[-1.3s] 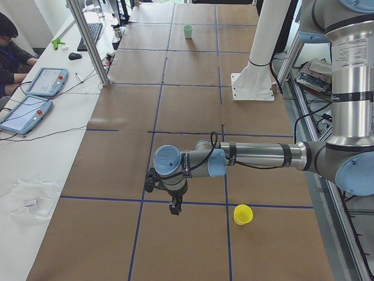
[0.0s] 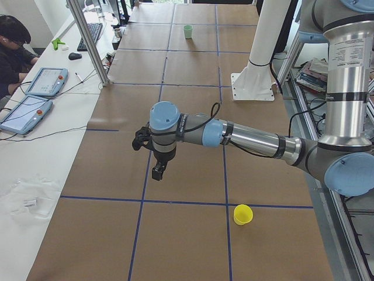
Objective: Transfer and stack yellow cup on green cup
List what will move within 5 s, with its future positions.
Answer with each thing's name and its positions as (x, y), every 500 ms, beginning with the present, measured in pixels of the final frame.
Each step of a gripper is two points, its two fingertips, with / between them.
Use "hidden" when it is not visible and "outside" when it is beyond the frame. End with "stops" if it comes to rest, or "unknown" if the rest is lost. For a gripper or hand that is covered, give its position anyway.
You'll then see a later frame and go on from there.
yellow cup: (243, 215) (243, 215) (243, 215) (243, 215) (243, 215) (243, 215) (243, 215) (243, 215) (243, 215) (243, 217) (239, 221)
robot's left gripper: (160, 178)/(169, 159) (165, 162)/(169, 145) (184, 157)/(179, 143) (200, 165)/(187, 155) (224, 175)/(205, 169) (246, 183)/(227, 179) (250, 201)/(231, 196) (252, 213)/(232, 208) (252, 222)/(232, 217) (250, 227)/(233, 223) (249, 233)/(234, 229)

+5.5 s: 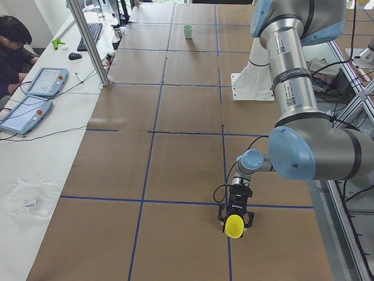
yellow cup: (234, 226) (195, 216) (157, 205) (127, 176) (112, 116) (115, 86) (128, 71) (141, 57) (143, 56) (145, 55) (147, 55)
robot's left gripper: (238, 238)/(221, 233) (205, 234)/(189, 228) (161, 219)/(148, 210) (127, 187)/(122, 174) (109, 128)/(111, 115) (106, 76)/(112, 67) (130, 63)/(134, 56) (137, 63)/(140, 56) (139, 60)/(141, 54) (141, 60)/(144, 54) (142, 60)/(145, 54)
robot's right gripper: (194, 5)/(193, 0) (194, 5)/(193, 0) (194, 5)/(193, 0) (194, 5)/(193, 0) (194, 4)/outside (192, 4)/outside (190, 4)/outside (183, 6)/(183, 2) (174, 8)/(175, 4) (167, 14)/(169, 9) (154, 23)/(157, 17)

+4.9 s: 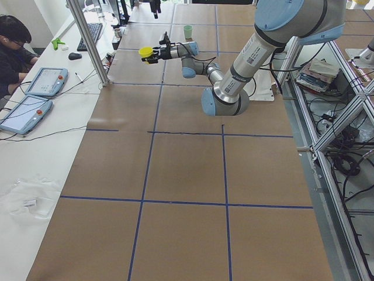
yellow cup: (146, 54) (149, 55) (151, 55) (152, 56) (153, 56) (153, 56) (153, 56) (153, 56) (151, 53) (144, 42) (137, 32)
robot's left gripper: (142, 60)/(144, 54) (143, 60)/(145, 54) (146, 61)/(149, 55) (148, 61)/(150, 55) (148, 61)/(150, 55) (148, 61)/(150, 55) (148, 61)/(150, 55) (148, 61)/(150, 55) (148, 62)/(150, 55) (148, 63)/(151, 55) (149, 67)/(152, 60)
robot's right gripper: (157, 20)/(160, 15) (147, 29)/(151, 23) (143, 38)/(148, 31) (145, 48)/(149, 40) (149, 53)/(152, 45) (151, 55)/(153, 47) (152, 55)/(154, 49) (153, 53)/(154, 51) (153, 51)/(153, 51) (147, 43)/(147, 42) (136, 24)/(136, 24)

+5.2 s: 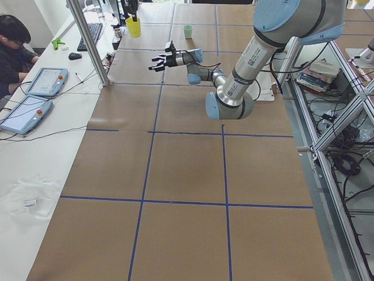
yellow cup: (134, 28) (143, 23) (154, 20) (169, 18) (185, 16) (192, 16) (191, 18) (189, 19) (188, 21) (188, 25) (188, 29)
robot's left gripper: (148, 69)/(151, 62) (134, 68)/(139, 61) (126, 74)/(133, 66) (130, 81)/(136, 72) (143, 94)/(148, 83) (144, 95)/(149, 84) (144, 95)/(149, 84) (144, 94)/(149, 82) (144, 93)/(149, 82) (144, 93)/(149, 82) (145, 98)/(151, 88)
robot's right gripper: (135, 22)/(135, 21) (139, 18)/(139, 18) (155, 17)/(155, 16) (172, 14)/(172, 13) (189, 12)/(189, 12) (192, 13)/(192, 13) (187, 17)/(187, 17) (187, 18)/(187, 18) (187, 19)/(187, 18) (188, 19)/(186, 16) (187, 8)/(186, 3)

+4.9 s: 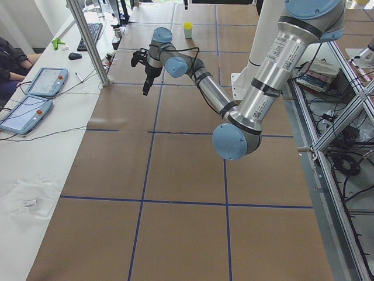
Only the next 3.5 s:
robot's left gripper: (145, 96)/(150, 85) (141, 112)/(150, 102) (148, 150)/(157, 136) (170, 185)/(176, 167) (177, 196)/(181, 177) (183, 202)/(185, 181) (184, 198)/(186, 177) (184, 198)/(186, 177)
robot's right gripper: (187, 12)/(186, 7) (192, 3)/outside stops

